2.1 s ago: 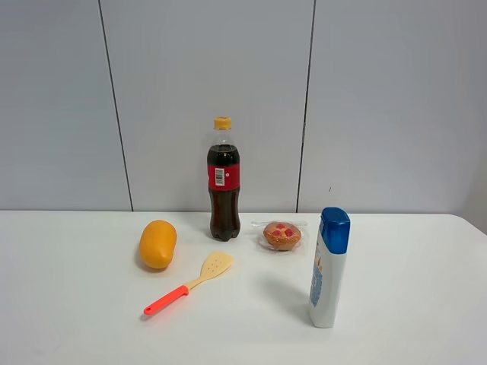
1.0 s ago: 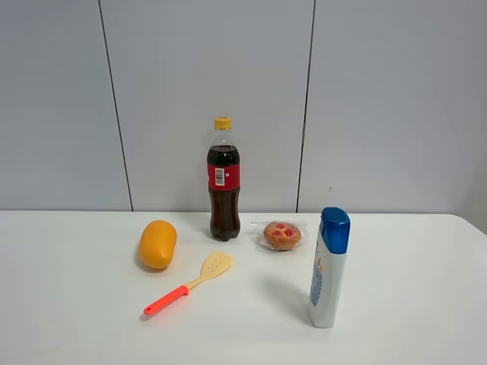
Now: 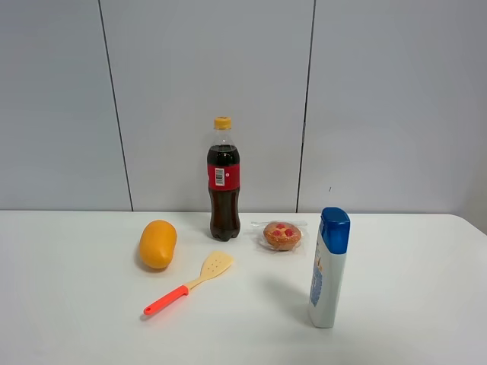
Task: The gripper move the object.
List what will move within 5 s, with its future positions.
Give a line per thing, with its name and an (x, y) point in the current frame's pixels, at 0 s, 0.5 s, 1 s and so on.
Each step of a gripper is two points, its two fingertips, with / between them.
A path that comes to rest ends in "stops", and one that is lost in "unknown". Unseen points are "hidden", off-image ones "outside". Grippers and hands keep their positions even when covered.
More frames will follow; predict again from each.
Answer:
black two-finger gripper: outside outside outside (196, 72)/(277, 93) (159, 170)/(240, 175) (148, 193)/(233, 207) (138, 182)/(223, 209) (138, 204)/(214, 238) (139, 226)/(207, 265) (144, 248)/(211, 286) (149, 251)/(213, 291)

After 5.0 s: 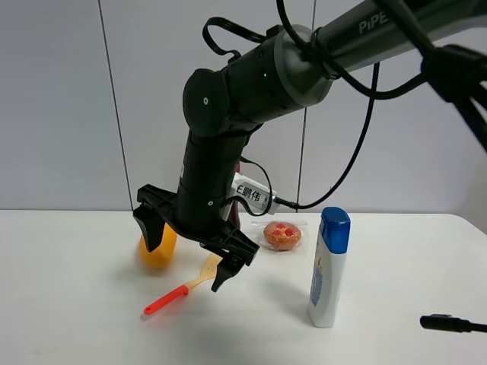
black two-finger gripper: (150, 251)/(214, 291) (148, 259)/(211, 294) (150, 272)/(215, 300) (149, 278)/(212, 307) (146, 280)/(208, 311) (147, 283)/(210, 313) (149, 287)/(213, 315) (152, 293)/(216, 320) (161, 300)/(212, 319) (173, 305)/(202, 315) (178, 302)/(191, 307)

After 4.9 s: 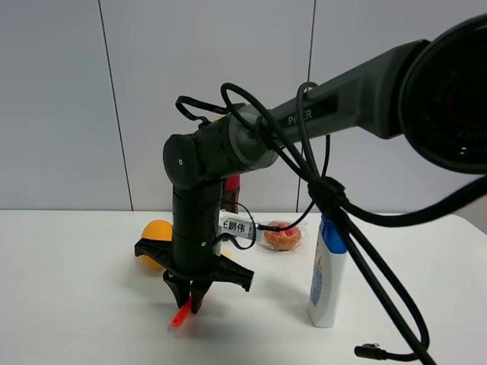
yellow spatula with red handle: (200, 286) (189, 260) (171, 219) (128, 160) (126, 69) (200, 16) (247, 2) (295, 0) (346, 0) (364, 35) (375, 101)
black two-finger gripper: (181, 308)/(194, 313) (170, 283)/(183, 288) (155, 243)/(168, 248) (114, 186)/(132, 189) (133, 98)/(152, 95) (200, 48)/(219, 41) outside (314, 7)/(325, 1) (359, 15)/(371, 8) (379, 56)/(391, 50) (392, 122)/(403, 117)

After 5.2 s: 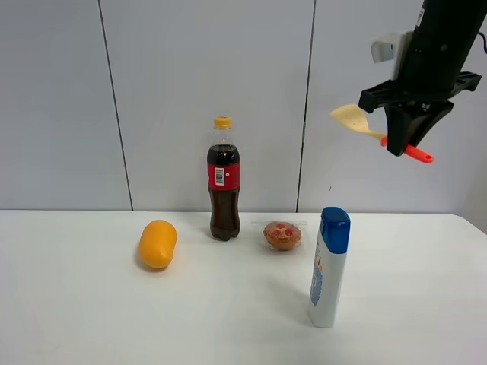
yellow spatula with red handle: (379, 135) (396, 192) (390, 220) (380, 236) (372, 248) (364, 260) stops
black two-finger gripper: (396, 155)/(407, 150) (412, 211)/(422, 207) (405, 240)/(415, 237) (393, 255)/(403, 251) (380, 265)/(391, 261) (368, 275)/(379, 271) (363, 274)/(382, 270) (347, 273)/(393, 267) (354, 257)/(404, 252) (387, 188)/(433, 184) (420, 119)/(463, 115)

